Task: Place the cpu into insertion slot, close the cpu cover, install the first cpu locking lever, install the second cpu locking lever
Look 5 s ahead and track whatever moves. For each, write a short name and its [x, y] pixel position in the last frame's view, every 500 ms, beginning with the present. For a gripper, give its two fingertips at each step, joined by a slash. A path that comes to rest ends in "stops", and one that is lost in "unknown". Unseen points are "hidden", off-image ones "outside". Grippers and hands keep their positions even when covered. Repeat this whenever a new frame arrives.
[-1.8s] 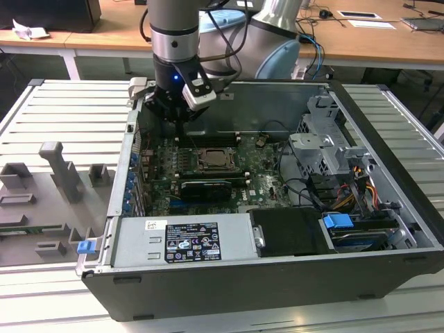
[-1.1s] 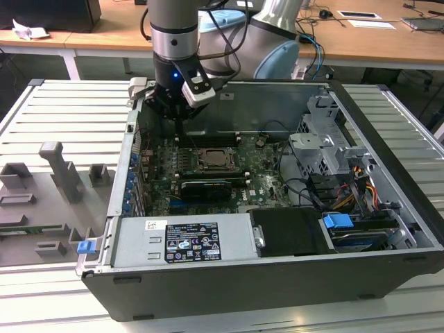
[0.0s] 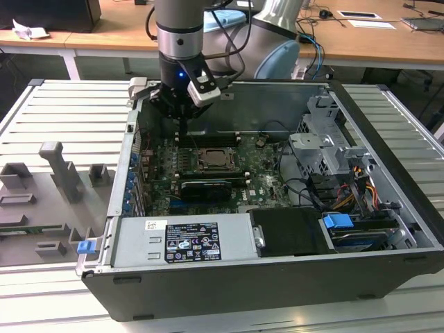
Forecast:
first metal CPU locking lever: [194, 142] [196, 141] [202, 141] [212, 142] stops
gripper: [183, 134]/[183, 134] [187, 135]/[187, 135] [196, 135]/[196, 135] [206, 135]/[206, 135] [209, 134]/[208, 134] [212, 138]/[211, 138] [214, 139]/[213, 139] stops

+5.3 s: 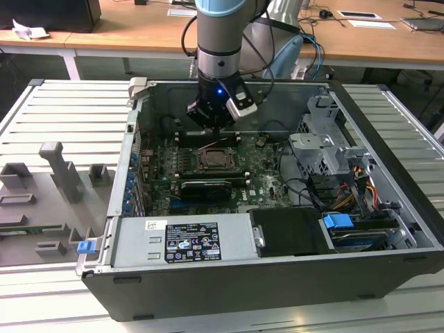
gripper: [215, 141]/[215, 141] [216, 142]/[216, 142] [219, 143]/[219, 143] [220, 144]/[220, 144] [221, 145]/[221, 145] [221, 147]/[221, 147] [221, 148]/[221, 148] [221, 148]/[221, 148] [221, 148]/[221, 148] [221, 146]/[221, 146] [222, 143]/[221, 143]

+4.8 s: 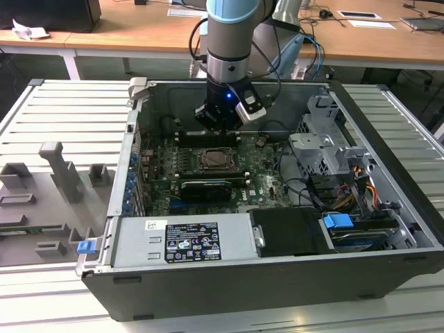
gripper: [222, 144]/[221, 144] [222, 145]/[222, 145] [222, 146]/[222, 146] [222, 148]/[222, 148] [223, 150]/[222, 150] [223, 146]/[223, 146] [223, 148]/[223, 148] [224, 147]/[224, 147] [224, 145]/[224, 145] [225, 147]/[224, 147] [225, 152]/[225, 152]

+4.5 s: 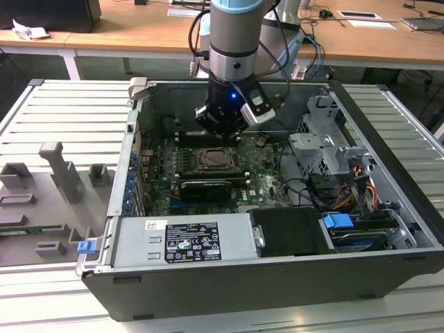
gripper: [225, 147]/[224, 147] [225, 152]/[225, 152] [226, 153]/[226, 153] [226, 156]/[226, 156] [226, 159]/[226, 159] [226, 161]/[226, 161] [224, 163]/[224, 163] [215, 165]/[214, 165] [212, 169]/[212, 169] [208, 170]/[208, 170] [204, 169]/[203, 169]

